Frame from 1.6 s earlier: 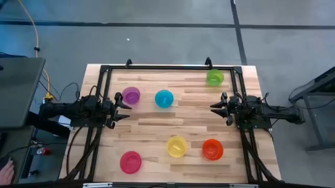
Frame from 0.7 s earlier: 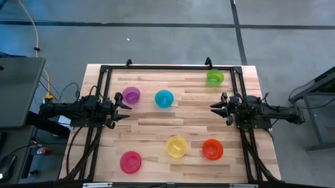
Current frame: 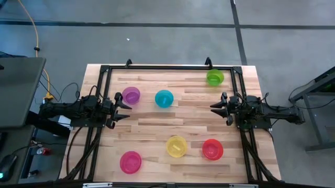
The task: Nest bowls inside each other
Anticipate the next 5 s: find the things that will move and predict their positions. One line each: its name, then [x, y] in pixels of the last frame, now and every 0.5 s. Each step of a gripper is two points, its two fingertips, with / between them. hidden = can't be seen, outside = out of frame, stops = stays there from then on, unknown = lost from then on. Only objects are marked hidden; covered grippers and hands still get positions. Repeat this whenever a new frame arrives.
robot's left gripper: [132, 109]/[130, 116] [132, 109]/[130, 116] [132, 109]/[130, 116] [131, 108]/[129, 115] [127, 102]/[123, 107] [127, 99]/[124, 103] [127, 93]/[125, 97] [131, 99]/[131, 102] stops
robot's right gripper: [210, 110]/[210, 107] [210, 110]/[210, 107] [210, 110]/[210, 107] [211, 110]/[210, 107] [212, 108]/[210, 106] [211, 106]/[210, 105] [210, 101]/[210, 100] [212, 94]/[212, 94] [229, 71]/[229, 72] [232, 62]/[234, 60] [231, 61]/[234, 58]

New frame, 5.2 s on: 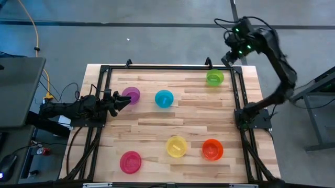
robot's right gripper: [226, 58]/[228, 56] [226, 57]/[229, 56] [222, 63]/[225, 63] [224, 59]/[227, 60] [224, 63]/[227, 62] [226, 68]/[229, 67] [218, 74]/[221, 74] [219, 72]/[221, 71] [221, 73]/[224, 72] [223, 76]/[226, 75] [223, 78]/[224, 78]

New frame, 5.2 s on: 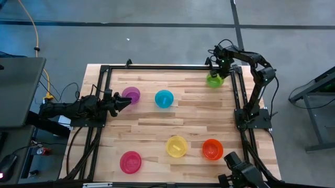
green bowl: [215, 79] [207, 84] [202, 84] [193, 80] [179, 80] [170, 87] [165, 96] [164, 99] stops
robot's left gripper: [132, 99]/[131, 102] [131, 98]/[131, 101] [131, 98]/[131, 101] [131, 98]/[131, 101] [131, 98]/[131, 101] [132, 102]/[131, 105] [132, 102]/[131, 105] [132, 102]/[131, 105] [132, 102]/[131, 105] [131, 95]/[132, 99] [125, 94]/[129, 97]
robot's right gripper: [222, 79]/[222, 79] [213, 83]/[213, 83] [208, 83]/[208, 83] [200, 82]/[200, 82] [187, 79]/[187, 79] [175, 86]/[175, 86] [171, 91]/[171, 91] [171, 94]/[171, 94] [171, 96]/[174, 95] [168, 90]/[172, 87] [172, 84]/[175, 80]

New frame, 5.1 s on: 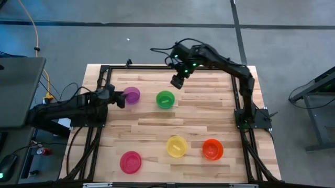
purple bowl: [131, 96] [131, 96] [131, 96] [131, 96] [131, 96] [131, 96] [131, 96] [131, 96] [133, 97] [138, 97] [146, 97]
robot's left gripper: [124, 92]/[128, 95] [123, 93]/[128, 95] [123, 90]/[126, 92] [122, 91]/[125, 93] [122, 90]/[126, 92] [122, 91]/[126, 93] [121, 90]/[125, 93] [123, 91]/[128, 93] [126, 93]/[127, 93] [130, 95]/[130, 96] [137, 97]/[137, 97]
robot's right gripper: [173, 83]/[176, 79] [182, 83]/[182, 78] [192, 88]/[190, 83] [193, 89]/[191, 84] [191, 92]/[189, 86] [192, 96]/[189, 90] [192, 96]/[189, 90] [191, 95]/[188, 89] [191, 95]/[188, 90] [198, 97]/[194, 90] [216, 78]/[218, 73]

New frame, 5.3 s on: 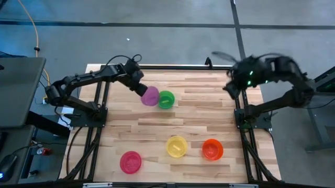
purple bowl: [150, 96] [160, 96] [166, 97] [165, 97] [166, 101] [166, 104] stops
orange bowl: [213, 149] [213, 149] [213, 149] [213, 149] [213, 149] [213, 149] [213, 149] [212, 149] [210, 148] [208, 146] [202, 138]
robot's left gripper: [145, 91]/[145, 91] [154, 91]/[154, 91] [161, 90]/[161, 90] [159, 90]/[159, 90] [160, 94]/[161, 94] [160, 95]/[163, 100] [160, 88]/[163, 94] [160, 80]/[162, 86] [160, 82]/[163, 87] [150, 89]/[153, 95] [152, 111]/[154, 116]
robot's right gripper: [223, 89]/[226, 86] [221, 111]/[224, 109] [223, 120]/[226, 118] [219, 125]/[223, 122] [217, 125]/[221, 122] [225, 132]/[229, 129] [222, 142]/[225, 138] [220, 145]/[224, 143] [218, 148]/[221, 147] [217, 148]/[217, 148] [212, 133]/[212, 133]

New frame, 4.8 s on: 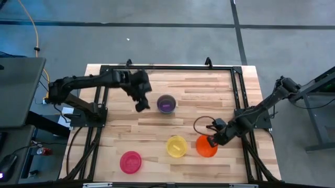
orange bowl: [207, 146] [195, 127] [182, 109] [173, 100] [169, 100] [167, 102] stops
robot's left gripper: [148, 103]/[150, 108] [156, 118]/[158, 123] [157, 127]/[159, 131] [153, 131]/[155, 135] [151, 132]/[154, 137] [151, 132]/[154, 137] [151, 132]/[154, 136] [157, 128]/[161, 133] [167, 136]/[170, 141] [167, 136]/[171, 142] [168, 139]/[172, 144]
robot's right gripper: [214, 142]/[214, 142] [205, 111]/[205, 111] [192, 97]/[192, 97] [178, 95]/[178, 95] [174, 95]/[174, 95] [173, 97]/[173, 97] [171, 100]/[174, 97] [179, 95]/[184, 90] [193, 87]/[197, 81] [209, 83]/[213, 77] [221, 84]/[224, 78]

